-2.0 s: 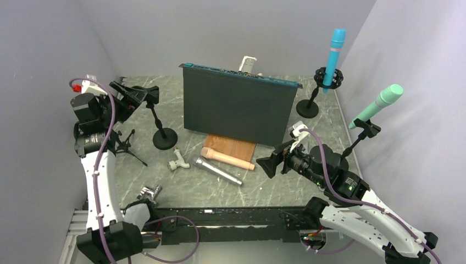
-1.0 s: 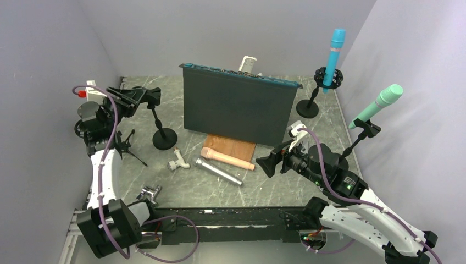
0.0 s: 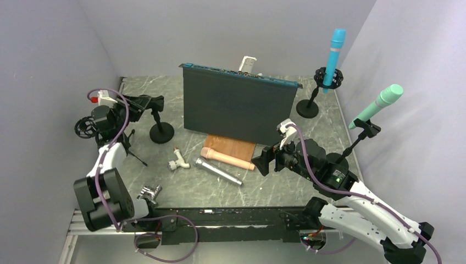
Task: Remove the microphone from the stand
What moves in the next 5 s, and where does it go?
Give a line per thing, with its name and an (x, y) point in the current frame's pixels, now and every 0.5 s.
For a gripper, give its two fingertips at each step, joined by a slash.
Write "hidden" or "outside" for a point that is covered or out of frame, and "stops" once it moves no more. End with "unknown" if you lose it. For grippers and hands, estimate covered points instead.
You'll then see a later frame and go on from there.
black round-base stand with cradle clip: (156, 120) (146, 99) (142, 96) (137, 98) stops
robot's left gripper: (147, 104)/(150, 98) (142, 80)/(144, 74) (135, 78)/(136, 73) (129, 94)/(132, 77) (131, 106)/(139, 88) (145, 113)/(162, 104) (145, 109)/(165, 104) (144, 109)/(164, 104) (150, 107)/(170, 104) (160, 107)/(179, 106) (169, 108)/(187, 109)
robot's right gripper: (252, 159)/(270, 147) (252, 158)/(270, 147) (249, 159)/(266, 149) (241, 165)/(258, 156) (215, 196)/(231, 183) (212, 197)/(229, 184) (214, 189)/(232, 177) (214, 183)/(233, 171) (227, 146)/(250, 136) (283, 88)/(311, 89) (317, 62)/(344, 68)

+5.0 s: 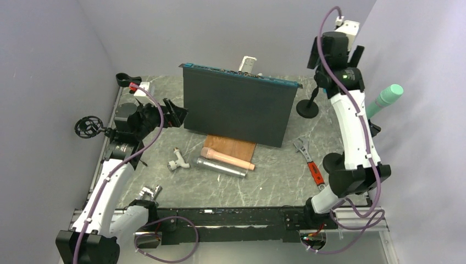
blue microphone: (333, 61) (332, 60) (330, 59) (330, 59) (333, 52) (347, 34) (264, 94) (223, 161) (217, 189) (220, 178) (221, 177)
robot's left gripper: (170, 108)/(188, 110) (173, 108)/(190, 111) (174, 109)/(191, 112) (174, 109)/(191, 112) (174, 109)/(191, 112) (173, 108)/(191, 112) (164, 110)/(183, 110) (152, 113)/(172, 109) stops
robot's right gripper: (321, 61)/(347, 67) (330, 57)/(353, 64) (325, 55)/(345, 60) (325, 57)/(335, 59) (329, 49)/(339, 50) (339, 31)/(350, 32) (255, 97)/(261, 89) (218, 172)/(220, 164) (214, 193)/(216, 185) (217, 183)/(218, 175) (214, 183)/(217, 167)

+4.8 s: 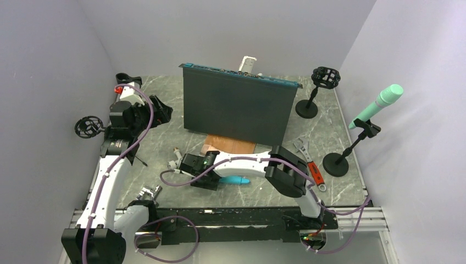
robot's right gripper: (215, 183)/(218, 168) (209, 177)/(213, 160) (224, 129)/(240, 112) (297, 41)/(328, 42) (323, 48)/(349, 53) (327, 56)/(343, 59) (320, 64)/(333, 67) (320, 68)/(330, 70) (320, 59)/(342, 66) (332, 68)/(354, 75) (332, 83)/(346, 88)

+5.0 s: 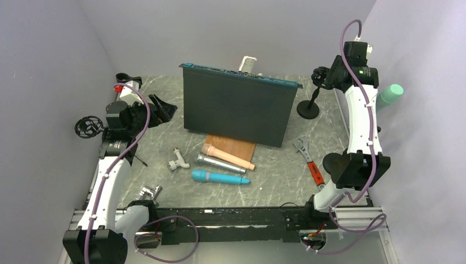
black round-base stand with shock mount: (318, 93) (317, 93) (316, 93) (319, 103) (316, 116) (306, 144) (290, 156) (287, 159) (286, 161) stops
robot's left gripper: (159, 111)/(176, 107) (159, 111)/(176, 107) (159, 111)/(176, 106) (160, 112)/(176, 107) (161, 112)/(177, 107) (175, 112)/(191, 112) (232, 123)/(242, 129) (270, 120)/(281, 121) (275, 128)/(288, 130) (272, 138)/(284, 141) (276, 140)/(288, 144)
robot's right gripper: (332, 83)/(346, 88) (329, 84)/(341, 87) (332, 78)/(336, 79) (338, 84)/(342, 85) (343, 97)/(348, 99) (334, 126)/(339, 127) (312, 136)/(317, 136) (302, 137)/(315, 136) (300, 140)/(322, 138) (305, 143)/(328, 143) (305, 143)/(328, 144)

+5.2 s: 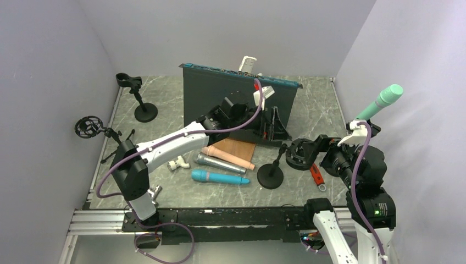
black round-base stand with shock mount: (286, 163) (285, 163) (285, 163) (285, 163) (283, 167) (282, 167) (282, 167) (282, 167) (282, 167) (286, 161) (300, 141)
robot's left gripper: (280, 135)/(292, 139) (278, 141)/(289, 144) (279, 143)/(285, 145) (282, 143)/(286, 146) (276, 155)/(280, 157) (265, 147)/(279, 153) (245, 122)/(260, 134) (209, 108)/(227, 125) (201, 120)/(220, 136) (195, 116)/(215, 131) (194, 117)/(214, 132)
robot's right gripper: (304, 143)/(327, 143) (303, 142)/(327, 143) (303, 141)/(326, 142) (302, 141)/(325, 143) (301, 141)/(322, 144) (294, 147)/(310, 151) (292, 147)/(309, 151) (283, 152)/(299, 155) (278, 155)/(293, 156) (293, 153)/(294, 154) (315, 130)/(317, 130)

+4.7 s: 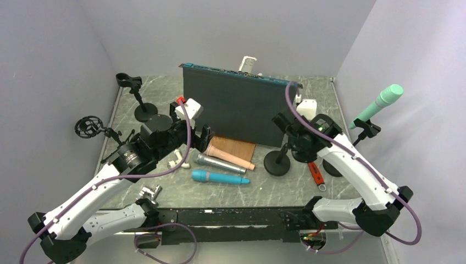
black round-base stand with shock mount: (291, 154) (309, 128) (311, 101) (307, 94) stops
mint green microphone: (376, 106) (376, 106) (376, 106) (376, 106) (376, 106) (376, 106) (376, 106) (376, 106) hidden (367, 104) (330, 115)
black round-base stand with clamp: (351, 148) (351, 148) (351, 148) (351, 148) (351, 148) (351, 148) (351, 148) (351, 148) (350, 145) (338, 144) (308, 157)
robot's left gripper: (194, 117)/(214, 132) (193, 116)/(213, 131) (194, 117)/(214, 132) (194, 117)/(214, 132) (195, 117)/(214, 132) (197, 118)/(217, 134) (198, 119)/(217, 134) (197, 119)/(216, 134) (198, 119)/(217, 134) (199, 120)/(218, 134) (203, 123)/(221, 138)
robot's right gripper: (300, 144)/(301, 144) (322, 117)/(323, 118) (321, 91)/(322, 91) (312, 80)/(318, 82) (313, 68)/(333, 74) (328, 98)/(355, 106) (356, 113)/(382, 129) (363, 100)/(381, 116) (368, 104)/(376, 110) (363, 97)/(373, 102) (302, 122)/(310, 120)

